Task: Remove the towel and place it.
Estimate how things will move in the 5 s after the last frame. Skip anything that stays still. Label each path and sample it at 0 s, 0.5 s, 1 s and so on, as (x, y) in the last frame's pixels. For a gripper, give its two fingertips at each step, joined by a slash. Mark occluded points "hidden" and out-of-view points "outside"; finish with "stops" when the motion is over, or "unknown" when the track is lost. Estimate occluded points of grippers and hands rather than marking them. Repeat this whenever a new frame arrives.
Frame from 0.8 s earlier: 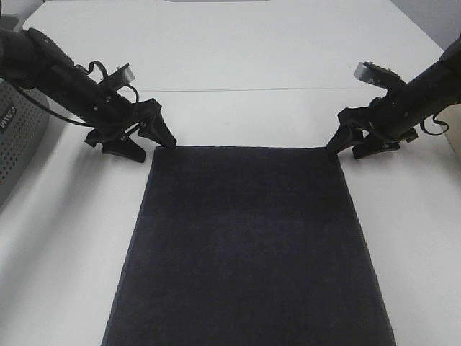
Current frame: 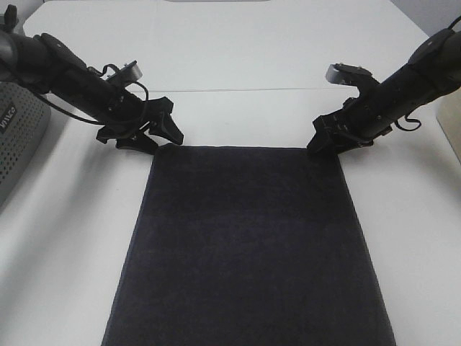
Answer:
dark navy towel: (248, 254) (248, 254) (248, 250) (252, 240) (258, 226) (264, 229) stops
left gripper: (181, 142)/(156, 151) (171, 146)/(163, 151) (167, 141)/(164, 146) (174, 116)/(172, 120) (188, 79)/(185, 84) (201, 92)/(199, 96) (202, 96)/(199, 100) (198, 95)/(195, 100) (171, 88)/(155, 92) (143, 82)/(115, 83) (111, 81)/(76, 80)
right gripper: (308, 150)/(317, 154) (316, 151)/(321, 155) (321, 142)/(325, 146) (315, 115)/(318, 120) (303, 80)/(305, 85) (302, 87)/(304, 92) (301, 89)/(303, 94) (305, 88)/(310, 93) (316, 84)/(329, 89) (326, 81)/(349, 85) (344, 81)/(375, 85)

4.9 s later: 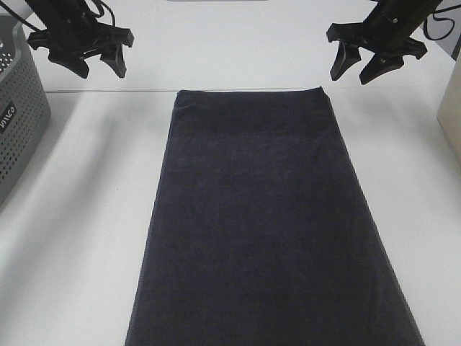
left gripper: (122, 76)/(86, 76) (79, 93)/(47, 90) (28, 117)/(0, 112) outside outside outside outside outside outside outside outside
right gripper: (333, 79)/(363, 82) (373, 89)/(409, 91) (426, 105)/(460, 107) outside outside outside outside outside outside outside outside

